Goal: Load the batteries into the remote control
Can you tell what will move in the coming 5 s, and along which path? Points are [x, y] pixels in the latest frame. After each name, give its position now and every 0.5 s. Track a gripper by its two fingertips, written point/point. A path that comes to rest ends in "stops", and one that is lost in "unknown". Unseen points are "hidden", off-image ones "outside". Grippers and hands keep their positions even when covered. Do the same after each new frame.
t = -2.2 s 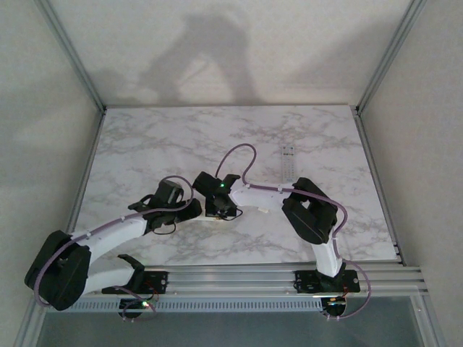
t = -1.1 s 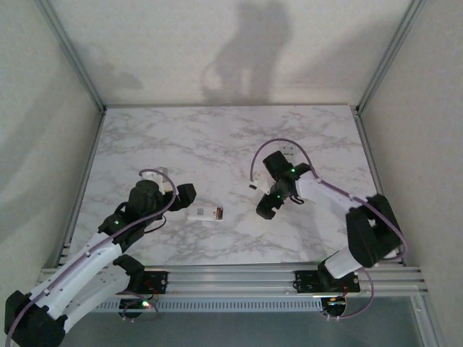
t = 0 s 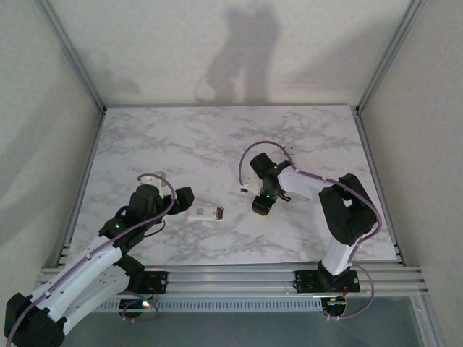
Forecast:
robot's left gripper: [167, 195]/[188, 190] [166, 197]/[188, 191] [166, 197]/[188, 191] [166, 197]/[188, 191] [163, 197]/[185, 190] [157, 195]/[178, 186] [156, 195]/[176, 186] [155, 196]/[176, 186] [156, 196]/[176, 186] [161, 202]/[182, 192] [168, 210]/[186, 201]
robot's right gripper: [260, 209]/[266, 196] [259, 210]/[266, 194] [260, 210]/[265, 199] [246, 209]/[249, 196] [223, 222]/[224, 208] [215, 219]/[217, 205] [215, 220]/[217, 206] [215, 220]/[216, 206] [215, 222]/[217, 205] [212, 208]/[219, 193] [213, 202]/[226, 202]

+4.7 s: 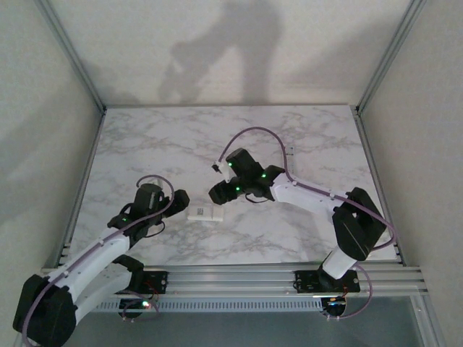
robot's left gripper: [163, 205]/[183, 195] [172, 213]/[188, 204] [174, 214]/[191, 206] [174, 214]/[191, 206] [175, 214]/[191, 206] [175, 214]/[191, 206] [175, 214]/[191, 206] [175, 214]/[191, 206] [175, 214]/[189, 208] [179, 213]/[186, 210] [180, 212]/[187, 209]
robot's right gripper: [212, 195]/[224, 188] [214, 207]/[226, 207] [216, 213]/[228, 214] [216, 213]/[226, 214] [214, 212]/[224, 213] [215, 207]/[226, 207] [218, 206]/[227, 207] [216, 205]/[225, 205] [216, 205]/[227, 205] [219, 208]/[228, 209] [216, 210]/[224, 212]

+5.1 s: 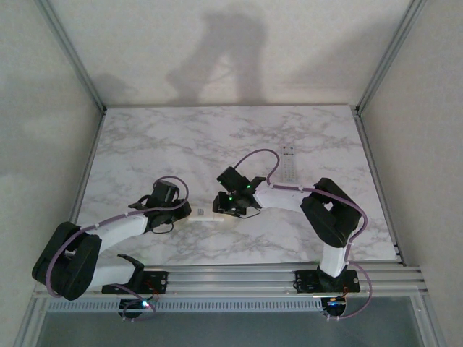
white remote control with display: [206, 214] [210, 214] [212, 214] [210, 215] [206, 216] [192, 206] [194, 203] [195, 200] [204, 191] [211, 186] [215, 187]
white battery cover: [218, 214] [223, 215] [225, 215] [223, 217] [218, 222] [200, 215] [199, 213] [198, 211] [205, 202] [212, 197] [215, 197]
robot's left gripper: [180, 212]/[188, 209] [176, 205]/[193, 198] [166, 199]/[182, 188] [166, 201]/[182, 190] [171, 200]/[184, 188] [185, 193]/[188, 189] [185, 188]/[188, 185] [191, 194]/[195, 193] [204, 180]/[208, 180] [210, 176]/[214, 176] [213, 177]/[220, 177]
robot's right gripper: [216, 210]/[224, 212] [214, 202]/[230, 197] [207, 215]/[215, 197] [210, 220]/[214, 206] [202, 218]/[207, 208] [185, 207]/[193, 200] [184, 203]/[196, 193] [209, 185]/[225, 176] [229, 189]/[250, 179] [239, 191]/[261, 182] [241, 191]/[263, 182]

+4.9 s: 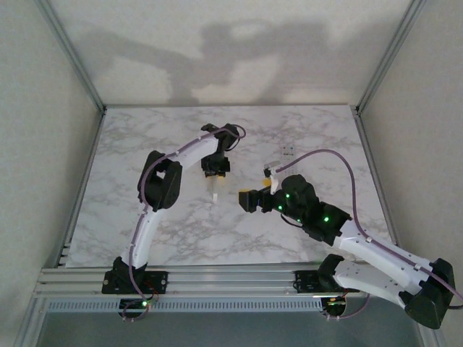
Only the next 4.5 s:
robot's left gripper: [213, 177]/[218, 177] [217, 172]/[226, 171] [224, 174]/[235, 174] [223, 171]/[235, 170] [175, 158]/[200, 151] [117, 188]/[143, 176] [103, 189]/[128, 174] [105, 181]/[128, 168] [120, 170]/[144, 163] [120, 170]/[144, 162]
robot's right gripper: [240, 191]/[263, 182] [242, 192]/[264, 183] [243, 193]/[266, 184] [249, 191]/[272, 186] [316, 179]/[339, 192] [316, 168]/[339, 176] [304, 168]/[328, 171] stops

